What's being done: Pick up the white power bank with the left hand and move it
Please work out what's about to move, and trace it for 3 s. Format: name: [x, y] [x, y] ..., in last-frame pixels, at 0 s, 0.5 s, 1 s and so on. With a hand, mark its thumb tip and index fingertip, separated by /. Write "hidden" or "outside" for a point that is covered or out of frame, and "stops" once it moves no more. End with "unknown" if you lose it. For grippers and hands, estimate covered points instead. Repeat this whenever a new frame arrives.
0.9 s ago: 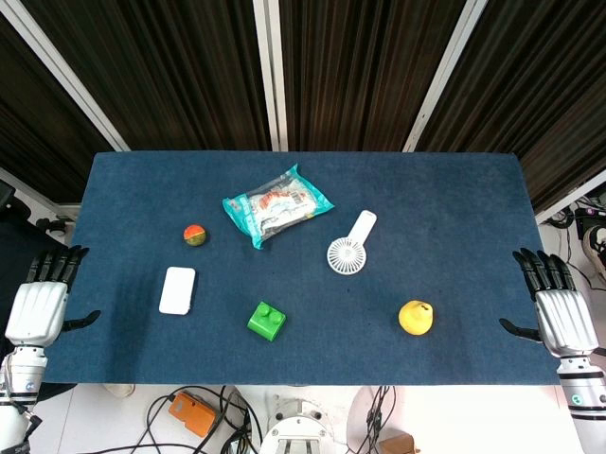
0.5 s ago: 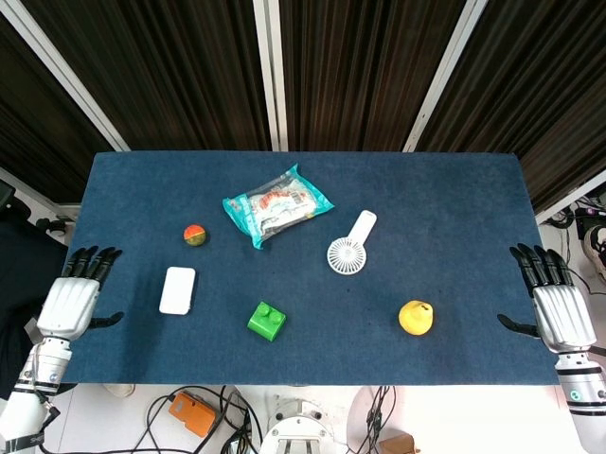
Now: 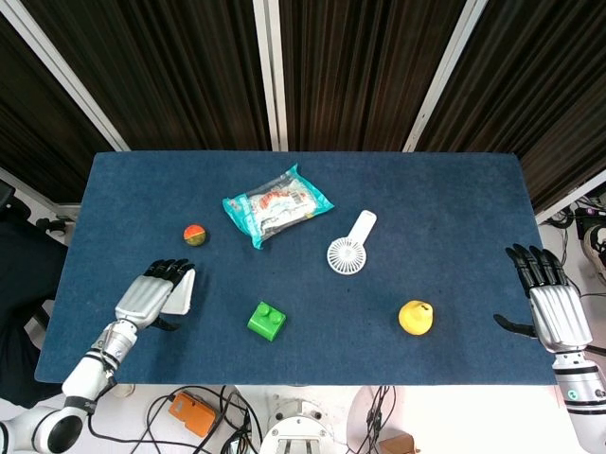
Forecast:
white power bank: [177, 290] [178, 290] [183, 287] [243, 276] [267, 272] [271, 272] [274, 274]
left hand: [179, 326]/[194, 266] [181, 321]/[195, 263] [186, 315]/[200, 260] [240, 305]/[265, 253] [258, 297]/[292, 252] [256, 296]/[294, 259] [259, 288]/[300, 245]
right hand: [494, 315]/[506, 249] [494, 317]/[508, 250] [494, 318]/[508, 251] [497, 319]/[512, 252] [500, 321]/[516, 255] stops

